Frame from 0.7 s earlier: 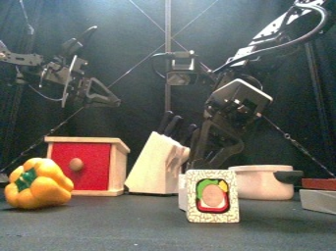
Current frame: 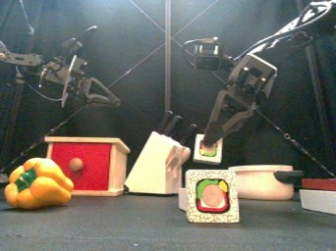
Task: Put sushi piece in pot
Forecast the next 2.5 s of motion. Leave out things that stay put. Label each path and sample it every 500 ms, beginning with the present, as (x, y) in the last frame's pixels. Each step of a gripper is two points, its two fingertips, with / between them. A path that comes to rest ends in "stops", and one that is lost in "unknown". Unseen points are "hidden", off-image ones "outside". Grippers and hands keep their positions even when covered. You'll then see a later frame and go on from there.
white toy sushi piece: (208, 149) (230, 126) (239, 140) (241, 145) (242, 148) hidden
robot's right gripper: (209, 132)/(207, 138) (232, 111)/(232, 122) (240, 125)/(243, 134) (241, 129)/(245, 139) (241, 132)/(246, 144) (240, 130)/(247, 145)

